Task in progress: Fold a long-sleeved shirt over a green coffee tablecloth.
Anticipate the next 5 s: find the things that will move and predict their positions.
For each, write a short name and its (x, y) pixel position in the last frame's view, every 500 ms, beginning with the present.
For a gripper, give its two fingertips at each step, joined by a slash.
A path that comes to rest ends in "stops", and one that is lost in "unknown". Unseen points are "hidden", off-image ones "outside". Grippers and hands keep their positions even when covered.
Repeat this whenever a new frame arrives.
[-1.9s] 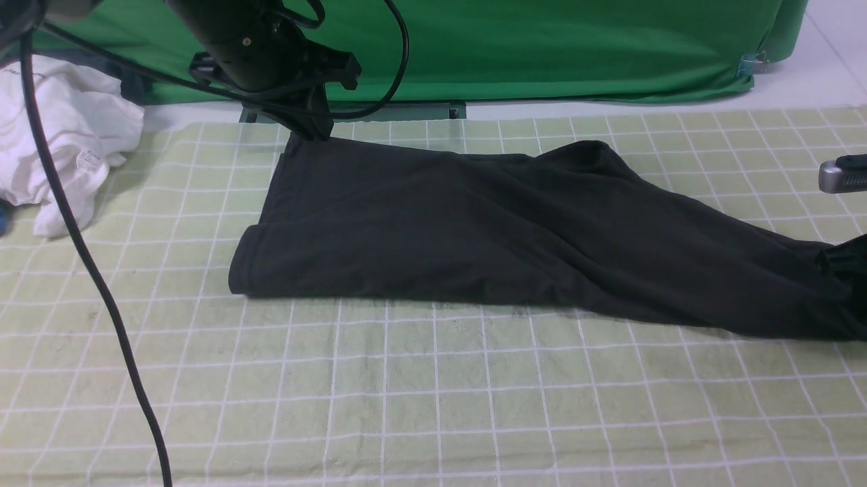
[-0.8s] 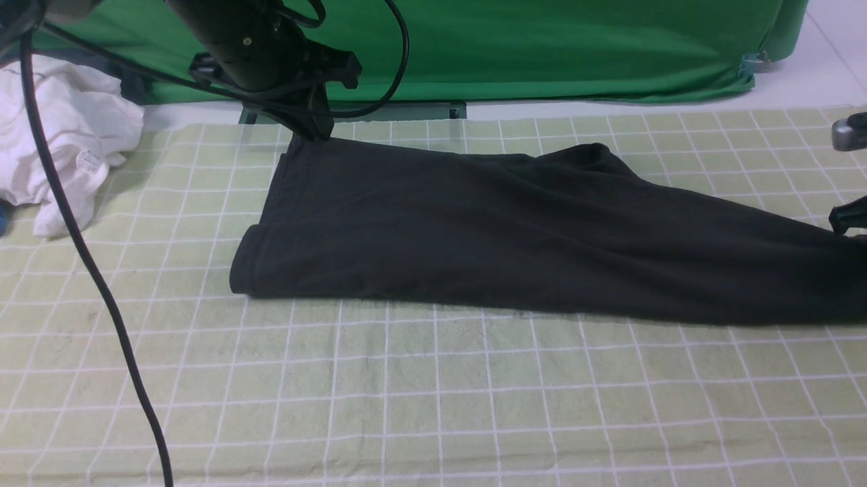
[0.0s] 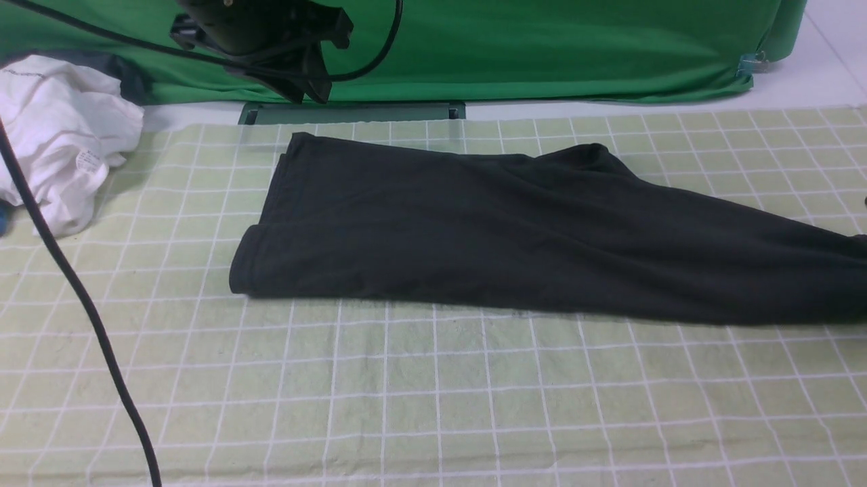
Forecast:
dark long-sleeved shirt: (526, 235) (526, 235) (531, 235) (558, 231) (507, 225) (478, 229) (474, 233) stops
robot's left gripper: (303, 91)/(322, 92) (301, 91)/(325, 92) (268, 70)/(295, 71) (199, 153)/(223, 157) (157, 124)/(161, 123) (125, 124)/(129, 123) (123, 130)/(128, 128) (158, 210)/(162, 208) (261, 288)/(293, 281) (283, 292)/(326, 287) (314, 309)/(332, 305)
robot's right gripper: outside (831, 291)/outside outside outside (529, 90)/(531, 90) (323, 185)/(354, 188) (404, 110)/(462, 111) (614, 192)/(617, 191) (622, 288)/(659, 275) (603, 316)/(638, 304) (602, 308)/(627, 300)

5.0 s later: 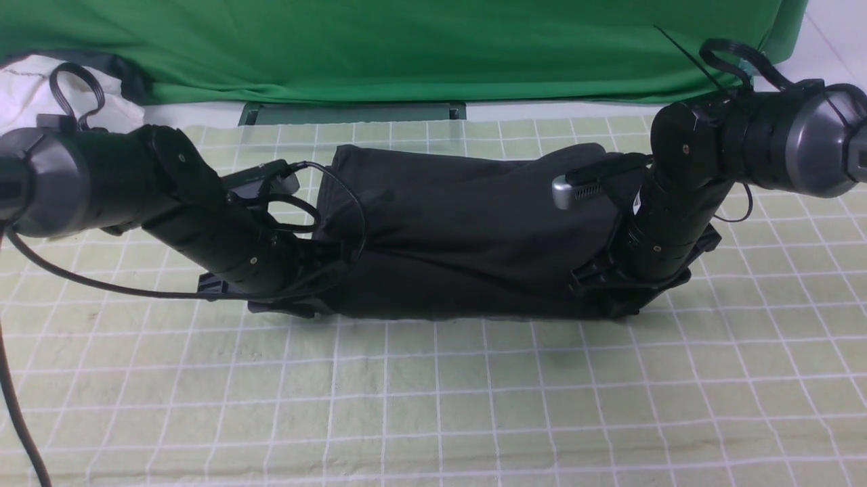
dark long-sleeved shirt: (477, 237) (484, 252) (494, 289) (500, 312) stops
robot's left gripper: (314, 309)/(332, 305) (328, 331)/(330, 331) (319, 420)/(321, 419) (301, 398)/(331, 394) (283, 353)/(323, 349) (280, 323)/(319, 319) (267, 310)/(308, 308) (264, 305)/(304, 304) (283, 275)/(285, 275) (269, 245)/(271, 245) (265, 262)/(267, 262)
robot's right gripper: (602, 308)/(627, 300) (629, 314)/(634, 312) (672, 382)/(678, 380) (682, 355)/(715, 342) (847, 264)/(849, 263) outside outside outside outside outside outside

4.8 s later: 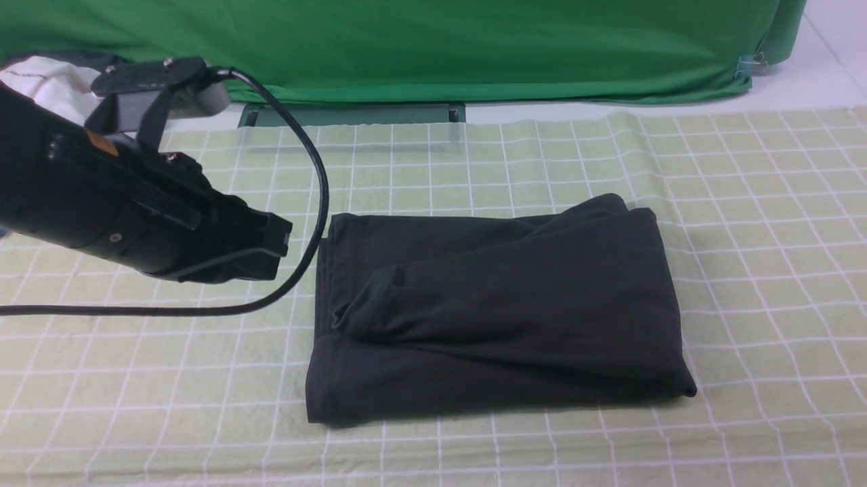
robot's left gripper: (265, 264)/(266, 264) (260, 255)/(261, 255) (181, 234)/(183, 234) (130, 309)/(131, 310) (83, 272)/(85, 273) (77, 276)/(79, 277) outside (31, 400)/(33, 400) (37, 409)/(39, 409) stops

